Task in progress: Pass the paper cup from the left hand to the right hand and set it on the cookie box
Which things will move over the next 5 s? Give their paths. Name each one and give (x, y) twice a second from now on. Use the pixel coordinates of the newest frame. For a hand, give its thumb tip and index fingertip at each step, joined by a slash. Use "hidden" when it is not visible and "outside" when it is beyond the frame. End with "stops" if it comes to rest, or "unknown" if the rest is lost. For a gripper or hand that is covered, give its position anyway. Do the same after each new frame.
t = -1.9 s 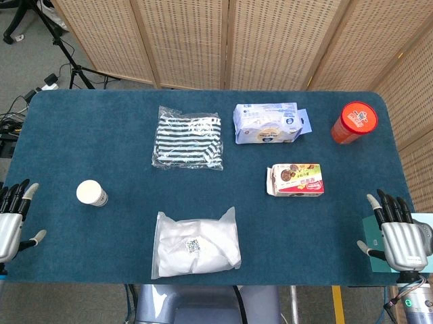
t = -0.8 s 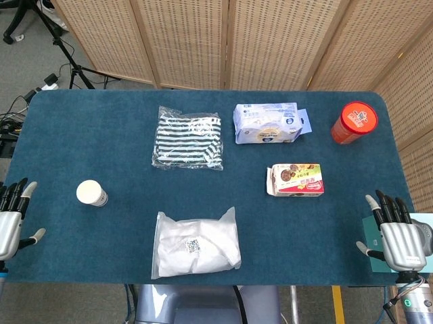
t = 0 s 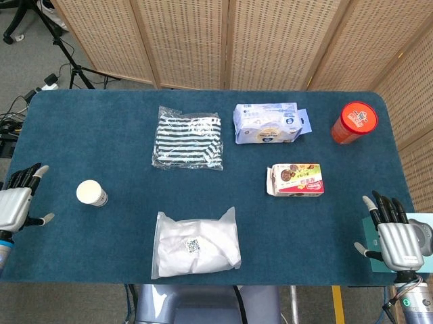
white paper cup: (91, 193) (91, 193) (91, 193) (91, 193) (91, 193) (91, 193) (92, 194) (90, 193) (90, 191) (96, 182) (116, 172)
left robot hand: (53, 215)/(48, 167) (70, 203)/(72, 157) (73, 205)/(78, 169) (73, 204)/(78, 173) (82, 206)/(89, 169) (86, 208)/(93, 171) (90, 210)/(97, 178) (89, 208)/(96, 180) (87, 202)/(94, 178) (92, 192)/(100, 169) (111, 183)/(121, 159)

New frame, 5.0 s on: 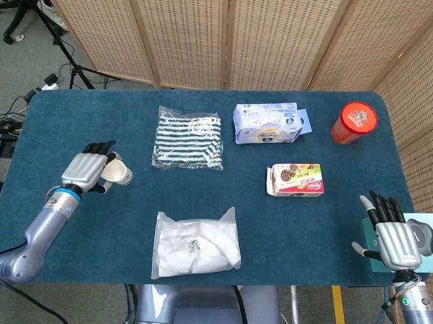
white paper cup: (116, 172) (160, 167) (198, 171) (214, 175) (214, 179) stops
left robot hand: (111, 183)/(121, 159) (154, 178)/(166, 154) (189, 184)/(203, 157) (205, 190)/(220, 160) (205, 194)/(221, 164) (203, 191)/(219, 157) (176, 180)/(191, 132) (95, 215)/(94, 166) (74, 235)/(67, 189) stops
right robot hand: (353, 243)/(361, 196) (353, 242)/(363, 196) (360, 240)/(372, 194) (365, 239)/(379, 192) (367, 239)/(383, 191) (369, 237)/(386, 191) (367, 238)/(384, 191) (364, 237)/(379, 190) (352, 229)/(360, 182) (303, 203)/(293, 155) (257, 197)/(245, 150)

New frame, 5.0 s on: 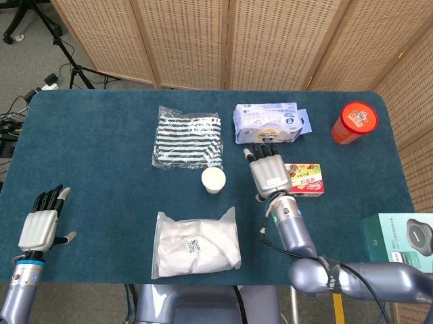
white paper cup: (214, 180) (214, 180) (214, 180) (214, 180) (214, 180) (214, 180) (214, 181) (214, 183) (226, 172) (247, 163) (274, 163)
left robot hand: (76, 233)/(70, 188) (76, 234)/(71, 188) (78, 234)/(73, 189) (79, 234)/(75, 189) (80, 234)/(76, 190) (80, 234)/(77, 190) (80, 234)/(77, 190) (80, 234)/(77, 190) (80, 235)/(78, 191) (81, 235)/(78, 192) (83, 236)/(81, 192)
right robot hand: (257, 197)/(245, 150) (211, 191)/(208, 159) (215, 191)/(210, 159) (217, 192)/(212, 162) (217, 193)/(212, 164) (217, 193)/(212, 164) (217, 193)/(212, 166) (217, 194)/(212, 168) (230, 185)/(226, 157) (251, 176)/(248, 147) (279, 178)/(277, 146)

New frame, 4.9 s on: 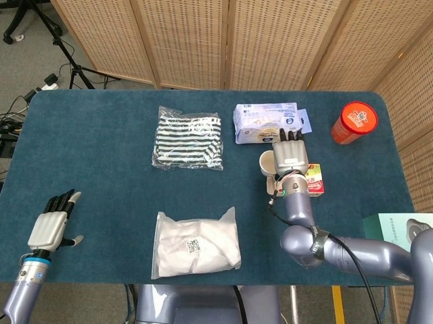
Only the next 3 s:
white paper cup: (271, 163) (285, 163) (297, 165) (305, 169) (309, 169) stops
left robot hand: (83, 236)/(80, 192) (83, 237)/(81, 193) (84, 238)/(83, 194) (84, 238)/(82, 194) (84, 238)/(83, 194) (82, 236)/(79, 192) (72, 229)/(64, 184)
right robot hand: (276, 178)/(274, 146) (291, 178)/(289, 146) (303, 179)/(303, 148) (310, 183)/(311, 151) (315, 185)/(316, 149) (321, 184)/(324, 140) (323, 184)/(324, 133)

